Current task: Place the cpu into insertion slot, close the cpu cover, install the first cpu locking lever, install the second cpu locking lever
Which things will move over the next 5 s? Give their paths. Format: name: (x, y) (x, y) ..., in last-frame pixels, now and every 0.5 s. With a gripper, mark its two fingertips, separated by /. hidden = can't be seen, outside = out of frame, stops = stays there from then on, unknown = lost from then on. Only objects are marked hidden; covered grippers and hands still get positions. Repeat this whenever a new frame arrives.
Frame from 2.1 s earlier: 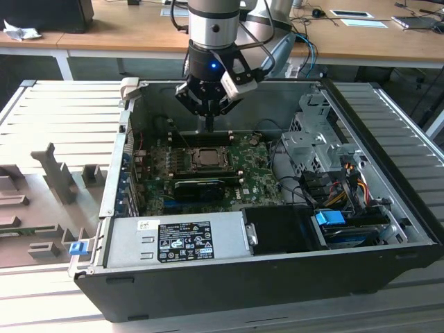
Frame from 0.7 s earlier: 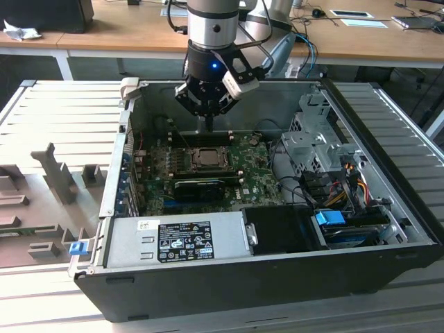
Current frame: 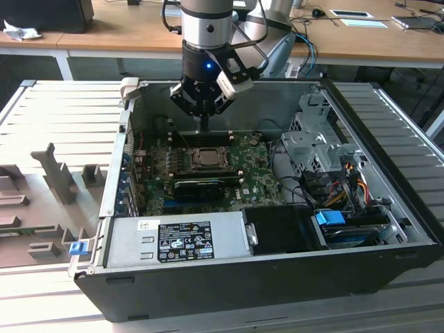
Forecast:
gripper: (205, 136)/(204, 136) (201, 136)/(201, 136) (197, 134)/(197, 134) (195, 136)/(195, 136) (194, 140)/(193, 140) (188, 142)/(188, 142) (179, 143)/(179, 143) (177, 144)/(176, 144) (174, 145)/(174, 145) stops

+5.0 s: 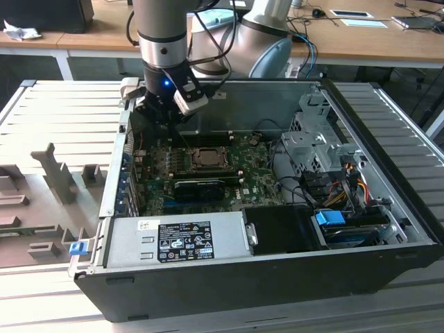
metal CPU locking lever: (180, 136) (181, 135) (182, 135) (184, 134) (186, 133) (188, 133) (196, 137) (205, 142) stops
gripper: (172, 142)/(172, 143) (172, 140)/(172, 140) (173, 140)/(173, 140) (175, 140)/(175, 140) (179, 140)/(179, 140) (183, 140)/(183, 140) (188, 140)/(188, 140) (194, 141)/(194, 141) (197, 139)/(197, 139) (200, 142)/(199, 142) (200, 143)/(200, 143)

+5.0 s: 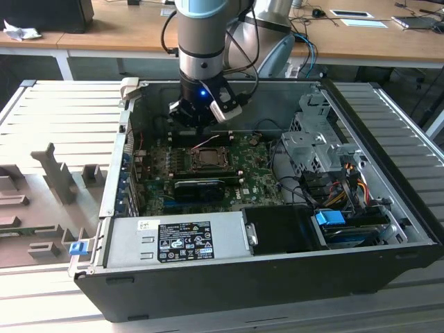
gripper: (200, 143)/(200, 143) (201, 143)/(200, 143) (202, 143)/(201, 143) (204, 144)/(204, 144) (205, 144)/(205, 144) (207, 145)/(207, 145) (209, 145)/(209, 145) (212, 145)/(212, 145) stops

